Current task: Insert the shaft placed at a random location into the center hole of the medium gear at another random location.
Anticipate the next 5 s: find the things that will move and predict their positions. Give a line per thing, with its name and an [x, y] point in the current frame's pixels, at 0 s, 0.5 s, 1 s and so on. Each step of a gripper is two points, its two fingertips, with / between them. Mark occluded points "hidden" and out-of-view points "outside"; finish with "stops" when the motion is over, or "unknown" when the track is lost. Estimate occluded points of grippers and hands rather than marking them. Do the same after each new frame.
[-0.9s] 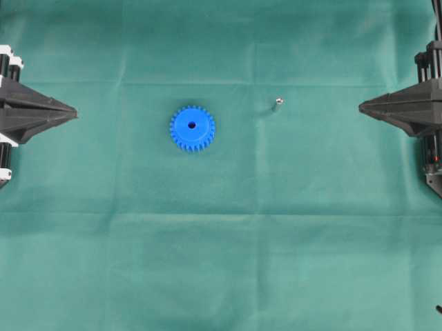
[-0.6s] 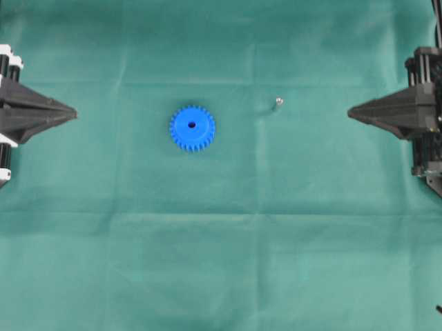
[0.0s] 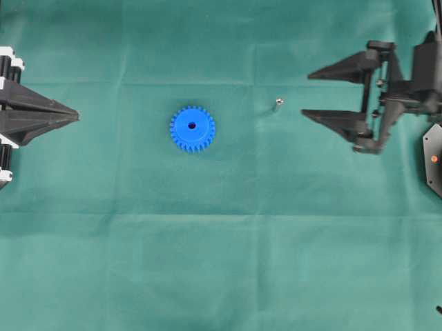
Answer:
small metal shaft: [278, 105] [278, 105] [278, 105] [278, 105] [278, 101] [279, 95] [274, 92] [242, 99] [201, 107] [191, 107] [190, 110]
right gripper: [307, 77]/[300, 112] [284, 83]/[276, 113] [282, 84]/[273, 114] [278, 86]/[270, 108] [276, 88]/[271, 102] [276, 86]/[273, 95] [271, 83]/[269, 92] [238, 90]/[235, 99] [196, 98]/[194, 107] [185, 98]/[183, 107] [184, 102]/[182, 111]

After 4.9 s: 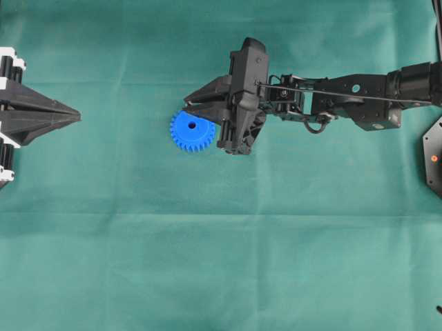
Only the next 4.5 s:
small metal shaft: [190, 109] [191, 116] [189, 111] [188, 113] [189, 119] [191, 125] stops
right gripper: [184, 100]/[182, 109] [185, 108]/[184, 116] [182, 103]/[181, 112] [181, 104]/[180, 113] [184, 110]/[182, 119] [187, 116]/[184, 125] [187, 117]/[184, 126] [202, 110]/[198, 127] [220, 102]/[216, 128] [238, 93]/[234, 129]

